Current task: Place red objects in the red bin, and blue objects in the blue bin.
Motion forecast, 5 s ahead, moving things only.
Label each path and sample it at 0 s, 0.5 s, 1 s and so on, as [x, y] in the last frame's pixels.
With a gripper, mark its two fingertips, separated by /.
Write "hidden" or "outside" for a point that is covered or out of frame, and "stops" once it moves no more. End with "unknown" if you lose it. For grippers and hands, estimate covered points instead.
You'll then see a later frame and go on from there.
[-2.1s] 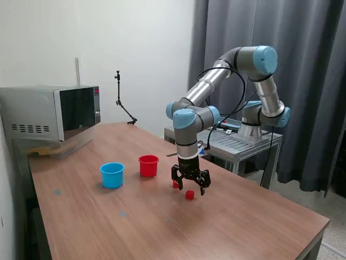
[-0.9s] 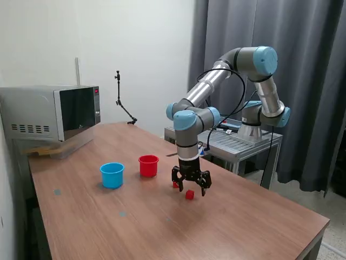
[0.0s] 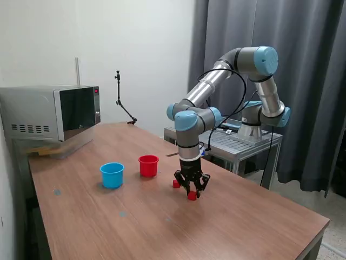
small red cube: [192, 196] [193, 196] [184, 181] [168, 154] [158, 146] [158, 147] [158, 151] [155, 154] [149, 152] [145, 153] hidden
gripper: [194, 197]/[194, 197] [194, 197]/[194, 197] [185, 183]/[185, 183] [169, 156]/[169, 156] [157, 146]/[157, 146] [160, 150]/[160, 150] [160, 152]/[160, 152] [155, 156]/[155, 156] [150, 154]/[150, 154] [147, 155]/[147, 155] [142, 149]/[152, 158]

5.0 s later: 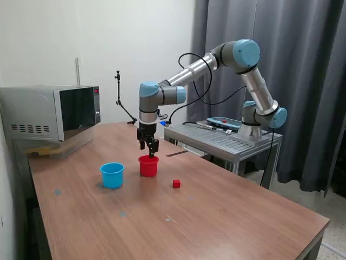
gripper: [142, 149]/[152, 158] [144, 145]/[154, 154] [158, 145]/[170, 154] [175, 155]/[187, 164] [182, 160]/[192, 170] [183, 164]/[192, 174] [182, 169]/[190, 179] [178, 169]/[186, 179] [177, 171]/[185, 180] [178, 175]/[187, 184] [178, 179]/[188, 188]

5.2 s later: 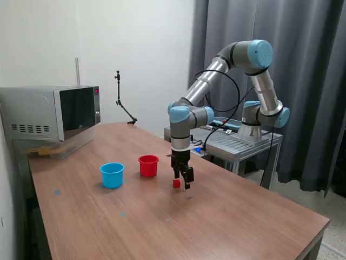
small red cube: [176, 184] [176, 184] [176, 184] [176, 184] [176, 184] [176, 184] [176, 184] [176, 184] [177, 185] [177, 185] [169, 173]
gripper: [178, 179]/[187, 189] [175, 179]/[185, 188] [174, 178]/[183, 188] [174, 178]/[183, 188] [174, 178]/[182, 188] [175, 178]/[183, 188] [176, 178]/[184, 189] [175, 178]/[184, 188] [180, 186]/[180, 186] [180, 186]/[180, 186] [171, 175]/[171, 175]

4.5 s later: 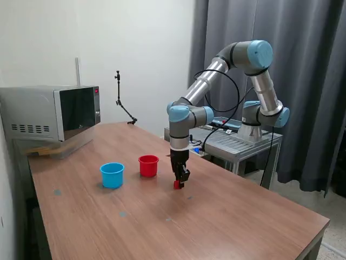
small red cube: [177, 185] [169, 173] [164, 164] [160, 156] [155, 148] [152, 149] [148, 150] hidden hidden hidden hidden
gripper: [180, 186]/[180, 186] [171, 175]/[171, 175] [163, 155]/[163, 155] [160, 148]/[160, 148] [157, 148]/[157, 148] [155, 152]/[155, 152] [150, 153]/[150, 153] [149, 153]/[149, 153] [149, 147]/[150, 155] [154, 132]/[155, 140] [171, 108]/[176, 114]

